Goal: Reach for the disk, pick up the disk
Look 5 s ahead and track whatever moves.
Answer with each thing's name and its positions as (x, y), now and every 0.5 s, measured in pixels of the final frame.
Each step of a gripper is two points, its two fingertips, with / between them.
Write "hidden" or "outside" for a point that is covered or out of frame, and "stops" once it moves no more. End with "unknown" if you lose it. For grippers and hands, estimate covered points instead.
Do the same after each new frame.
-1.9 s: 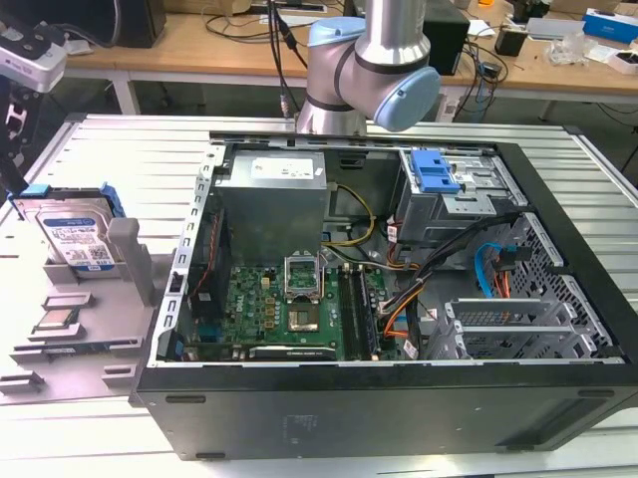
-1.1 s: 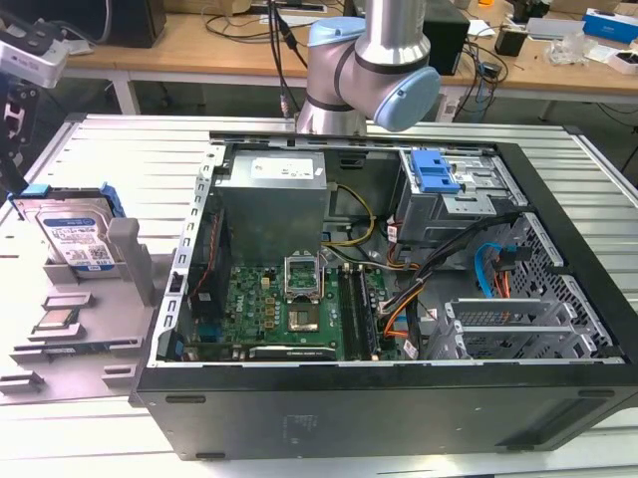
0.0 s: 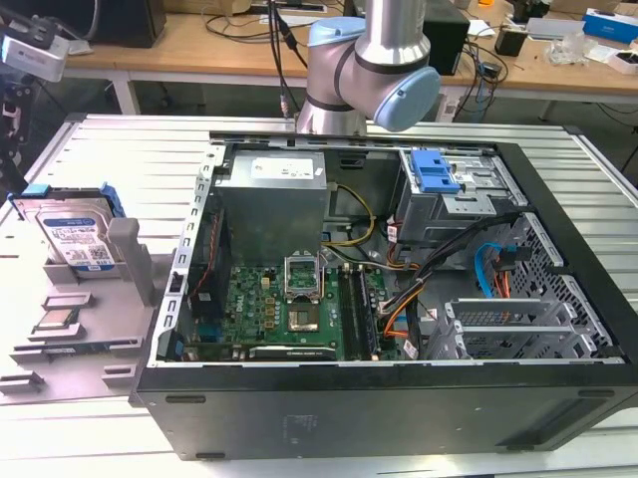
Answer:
black robot gripper: (17, 191)/(0, 220) (16, 191)/(0, 221) (16, 191)/(0, 221) (16, 191)/(0, 221) (15, 191)/(0, 222) (15, 190)/(0, 222) (17, 186)/(1, 217) (22, 178)/(2, 210) (26, 170)/(4, 202) (31, 174)/(11, 206) (37, 178)/(17, 210)

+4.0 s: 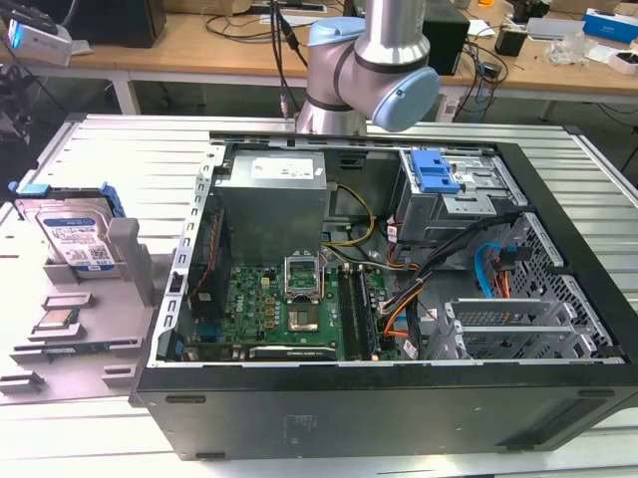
black robot gripper: (26, 170)/(4, 202) (31, 174)/(11, 206) (37, 178)/(17, 210) (42, 182)/(24, 214) (48, 186)/(30, 218) (51, 192)/(35, 223) (52, 200)/(39, 227) (54, 208)/(42, 232) (51, 218)/(47, 230) stops

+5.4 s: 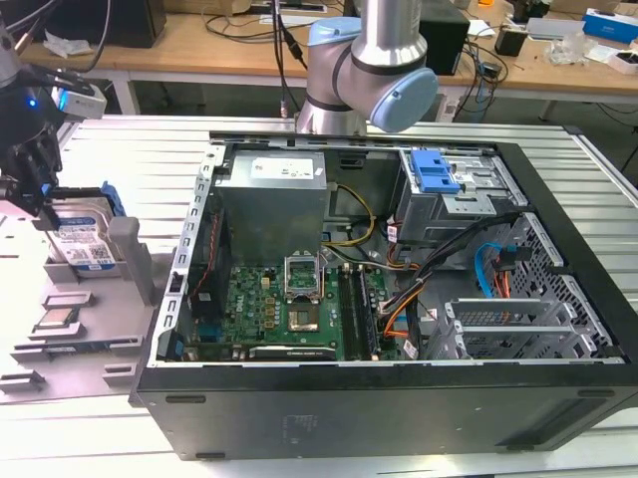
hard disk in blue caddy: (77, 234) (74, 225) (71, 216) (68, 207) (65, 198) (61, 186) (58, 176) (53, 163) (49, 152) (46, 144) (41, 133)
black robot gripper: (51, 218)/(47, 230) (47, 209)/(42, 221) (42, 200)/(38, 212) (38, 190)/(33, 202) (34, 181)/(29, 193) (27, 168)/(22, 180) (21, 157)/(16, 169) (14, 142)/(8, 154) (8, 130)/(3, 142) (4, 121)/(1, 133) (1, 116)/(0, 127)

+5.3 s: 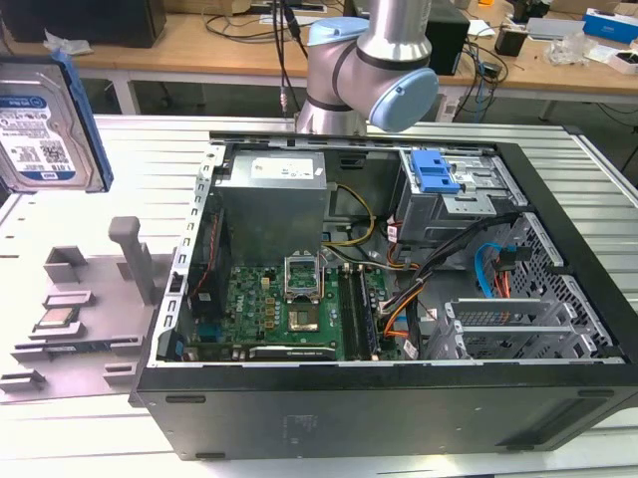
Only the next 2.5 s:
hard disk in blue caddy: (38, 124) (31, 108) (24, 91) (23, 88) (31, 88) (36, 88)

